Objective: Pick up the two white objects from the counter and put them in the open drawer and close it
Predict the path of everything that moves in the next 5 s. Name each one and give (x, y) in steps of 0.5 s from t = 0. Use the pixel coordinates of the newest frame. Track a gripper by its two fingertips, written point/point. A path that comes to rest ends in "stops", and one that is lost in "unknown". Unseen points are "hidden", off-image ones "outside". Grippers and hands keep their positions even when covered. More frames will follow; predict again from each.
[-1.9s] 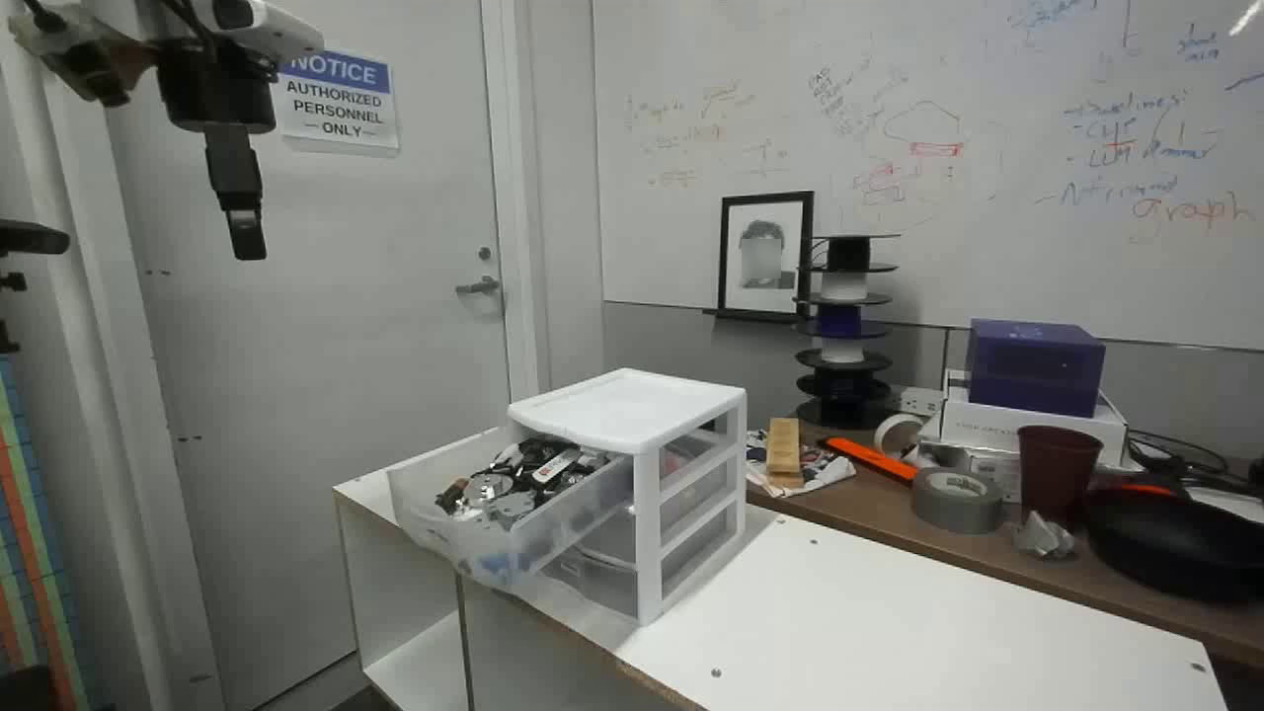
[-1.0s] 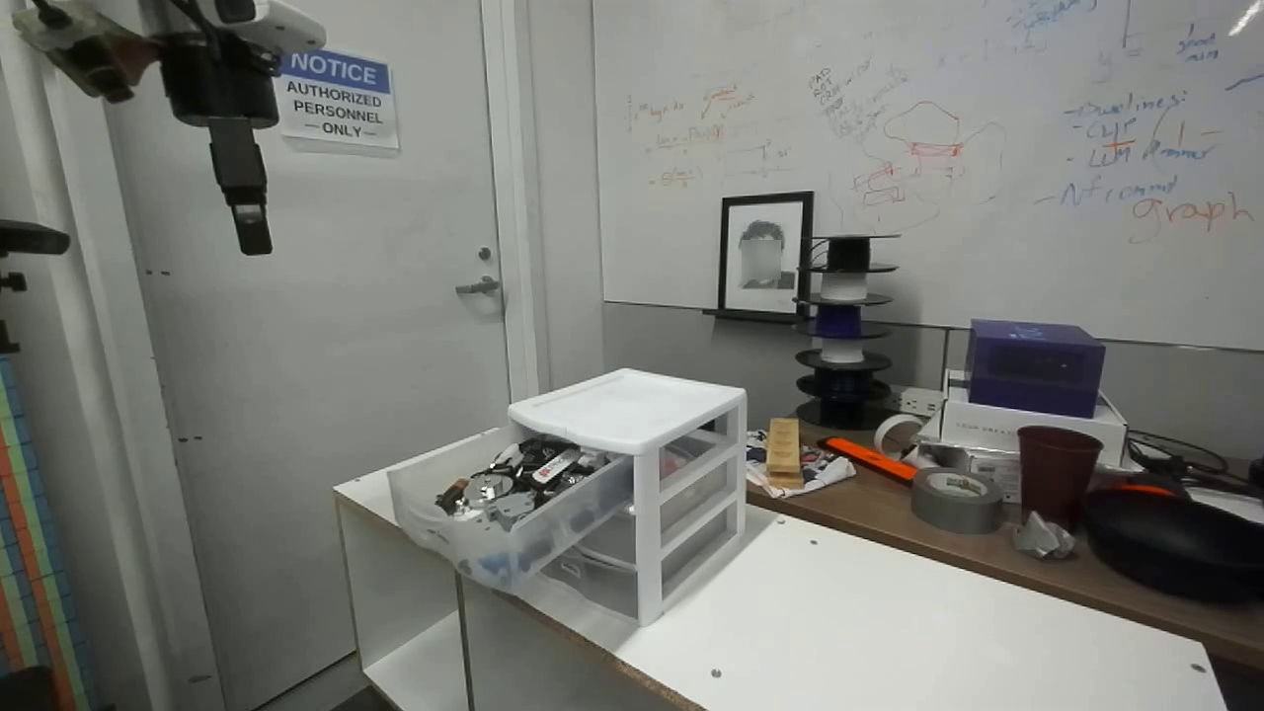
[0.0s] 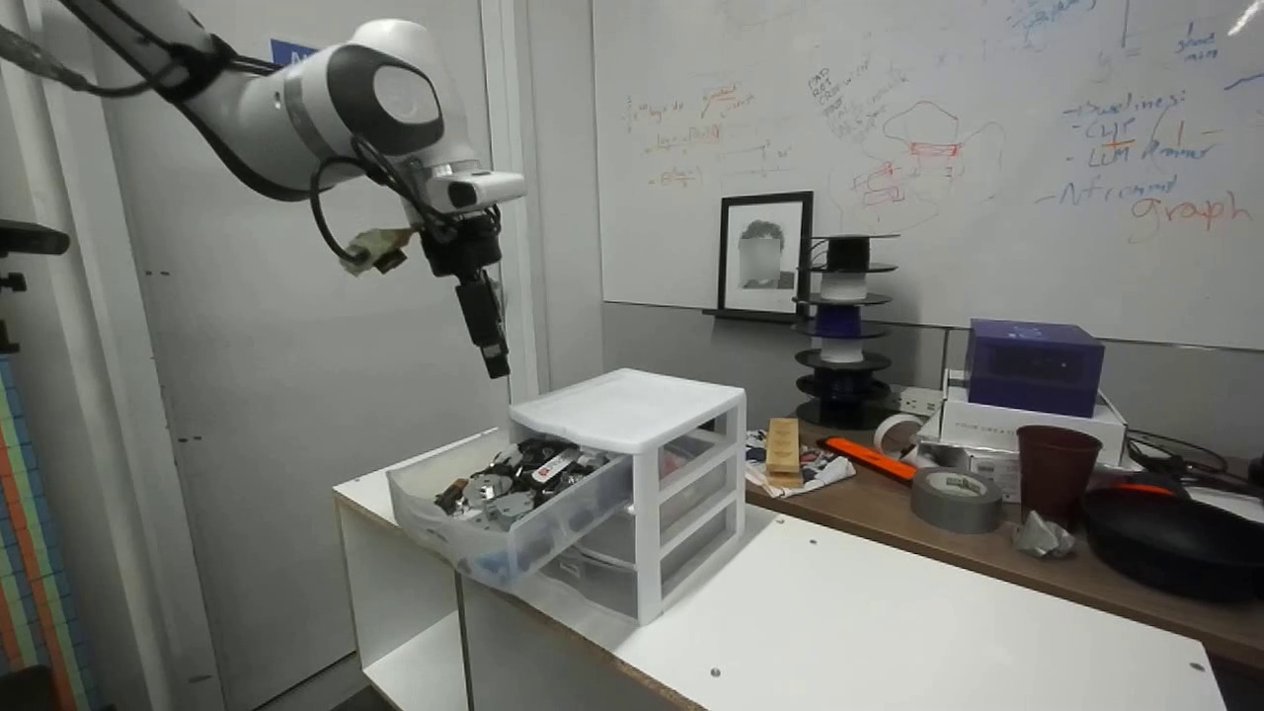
white and green packet: hidden hidden hidden hidden hidden hidden hidden (430, 371) (408, 319) (437, 334) (481, 382)
gripper: (503, 376)/(501, 358) (520, 411)/(521, 389) (528, 456)/(534, 431) (520, 469)/(530, 442) (522, 489)/(531, 467) (522, 482)/(525, 476) (490, 463)/(491, 461) (429, 383)/(430, 382) (407, 318)/(409, 318) (438, 354)/(443, 354) (502, 452)/(507, 450)

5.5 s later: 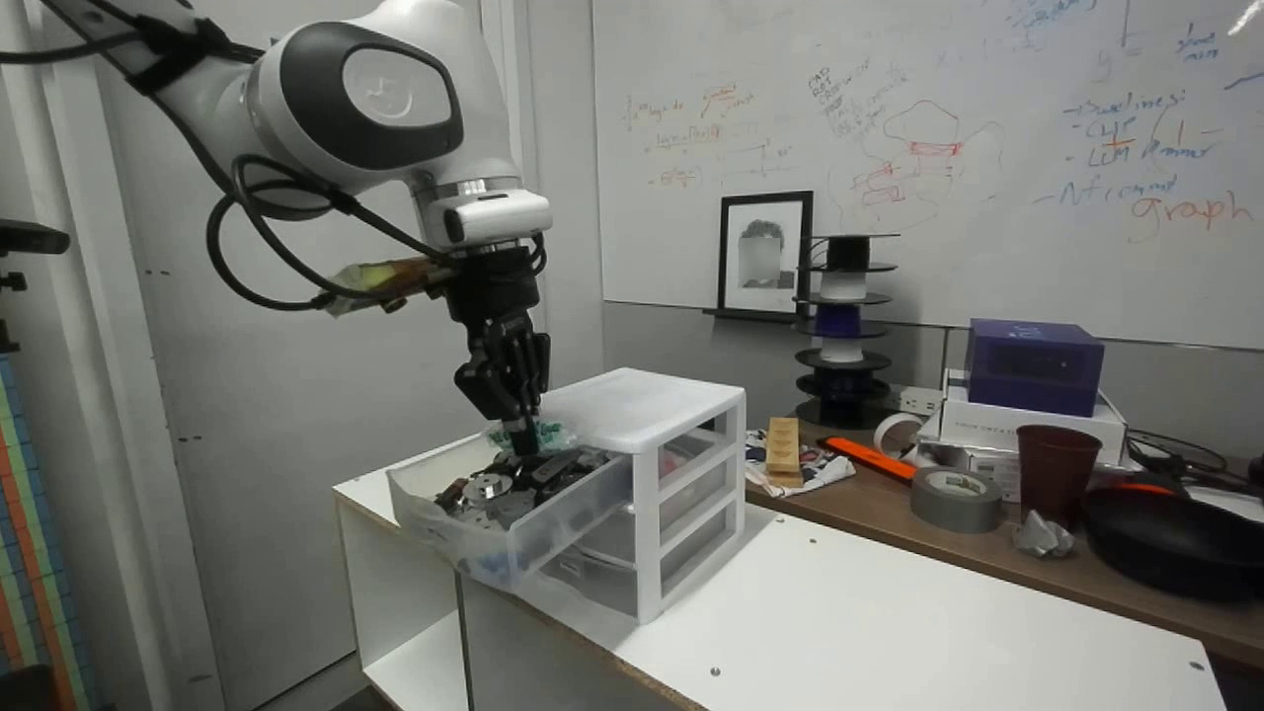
white and green packet: (527, 434) (499, 424) (482, 417) (471, 415) (496, 462) (506, 482) stops
gripper: (530, 455)/(534, 451) (491, 435)/(495, 431) (460, 429)/(464, 426) (469, 432)/(474, 429) (475, 445)/(501, 431) (454, 368)/(484, 358) (452, 359)/(457, 348) (443, 402)/(442, 382) (449, 446)/(452, 421) (469, 480)/(476, 449) (487, 485)/(490, 453)

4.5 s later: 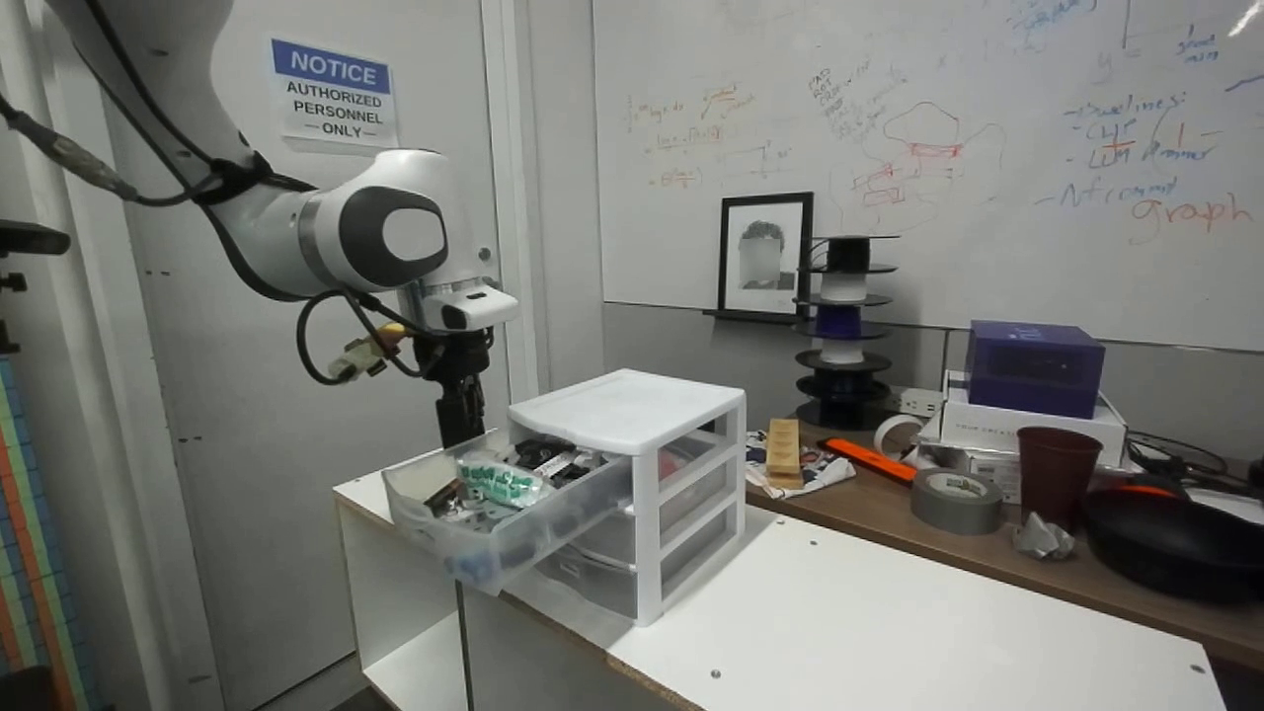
white plastic piece: hidden hidden hidden hidden hidden hidden (488, 403) (464, 324) (445, 306) (453, 341) (474, 421)
gripper: (471, 480)/(477, 449) (488, 486)/(491, 454) (495, 505)/(496, 472) (489, 513)/(488, 482) (495, 514)/(495, 503) (499, 514)/(499, 507) (494, 435)/(494, 431) (467, 336)/(467, 334) (447, 317)/(452, 317) (455, 355)/(466, 353) (472, 442)/(488, 436)

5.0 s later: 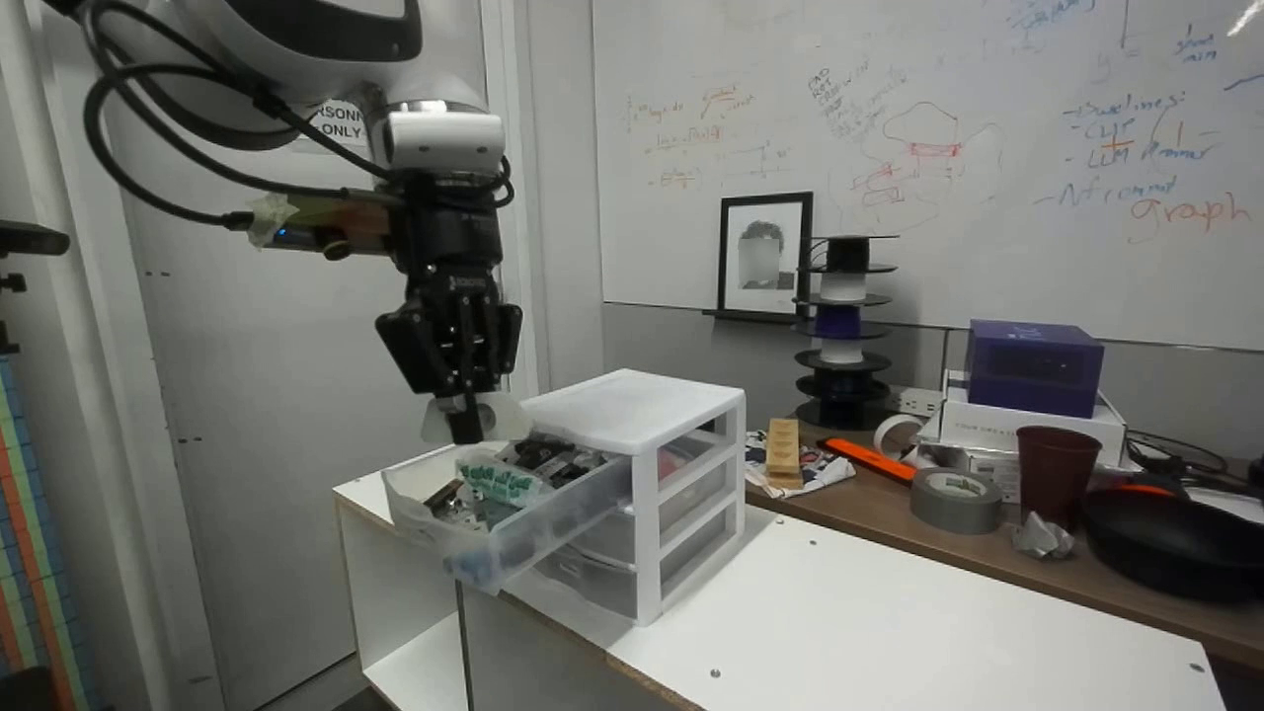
white plastic piece: (474, 421) (476, 452) (482, 465) (486, 464) (487, 475) (474, 497) (464, 508) stops
gripper: (472, 442)/(488, 436) (470, 477)/(486, 469) (480, 483)/(494, 475) (484, 483)/(496, 475) (482, 473)/(518, 451) (470, 470)/(525, 439) (475, 411)/(527, 385) (371, 325)/(424, 319) (299, 340)/(328, 334) (177, 366)/(183, 358) (188, 452)/(184, 456)

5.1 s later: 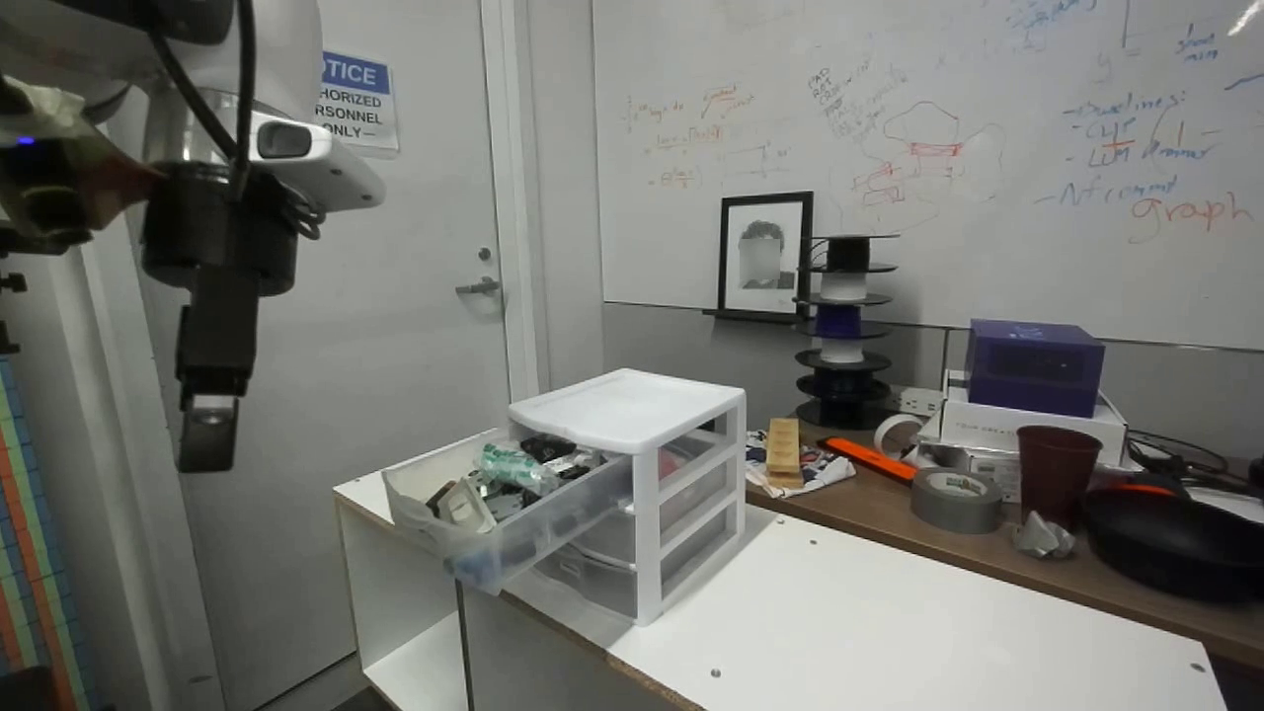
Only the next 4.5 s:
white and green packet: (517, 468) (517, 468) (535, 462) (562, 454) hidden hidden hidden hidden hidden hidden
white plastic piece: (464, 508) (464, 508) (486, 497) (520, 481) (557, 466) hidden hidden hidden hidden hidden
translucent plastic drawer: (508, 508) (508, 508) (529, 496) (560, 480) (589, 464) (603, 457) (622, 448) stops
gripper: (210, 467)/(202, 469) (356, 534)/(323, 525) (394, 567)/(369, 555) (454, 533)/(452, 531) (534, 512)/(533, 511) (583, 509)/(581, 508) (605, 495)/(604, 494) (578, 502)/(573, 493) (446, 449)/(434, 425) (293, 341)/(290, 336)

